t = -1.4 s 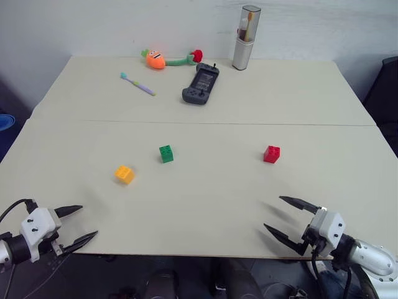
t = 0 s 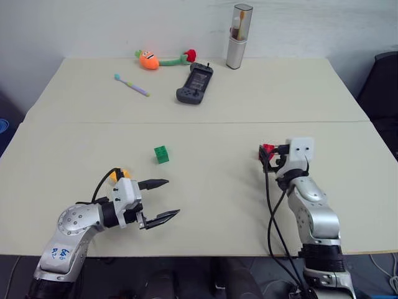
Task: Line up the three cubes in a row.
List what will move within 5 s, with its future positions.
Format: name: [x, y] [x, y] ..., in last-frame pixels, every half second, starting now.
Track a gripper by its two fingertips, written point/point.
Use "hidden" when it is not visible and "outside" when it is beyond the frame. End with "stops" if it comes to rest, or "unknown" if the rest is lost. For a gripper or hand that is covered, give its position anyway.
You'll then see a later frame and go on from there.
red toy brick: [267, 152] [252, 147] [236, 183] [236, 194] stops
green toy brick: [162, 154] [162, 154] [162, 154] [162, 154] [162, 154] [162, 154] [165, 154] [180, 151] [197, 194] [203, 194] [200, 194]
left gripper: [169, 181]/[180, 210] [165, 182]/[176, 210] [158, 184]/[169, 212] [138, 190]/[152, 219] [143, 176]/[156, 201] [155, 156]/[165, 178] [168, 144]/[175, 163] [182, 144]/[184, 159] [199, 187]/[197, 202] [205, 187]/[204, 202] [201, 168]/[200, 196]
right gripper: [265, 148]/[260, 154] [254, 142]/[243, 151] [235, 175]/[233, 190] [234, 177]/[236, 205] [243, 168]/[240, 198] [254, 159]/[243, 188] [262, 155]/[246, 185] [264, 158]/[249, 189] [263, 175]/[254, 208] [264, 174]/[253, 207] [262, 171]/[252, 204]

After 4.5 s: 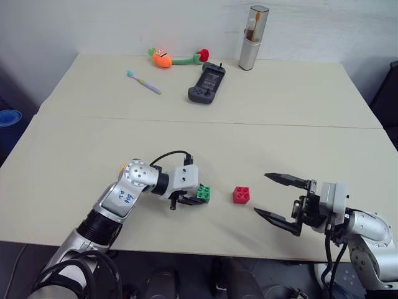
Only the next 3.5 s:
yellow toy brick: [123, 175] [123, 175] [123, 175] [123, 175] [123, 175] [147, 186] [159, 187] [160, 189]
left gripper: [205, 187]/[204, 202] [201, 168]/[200, 196] [88, 169]/[106, 187] [83, 168]/[105, 181] [113, 168]/[126, 175] [148, 179]/[151, 192] [162, 179]/[162, 193] [164, 181]/[164, 197]
right gripper: [264, 174]/[253, 207] [262, 171]/[252, 204] [251, 162]/[242, 196] [244, 163]/[236, 197] [246, 161]/[236, 196] [253, 161]/[243, 195] [258, 164]/[247, 198] [258, 164]/[248, 198]

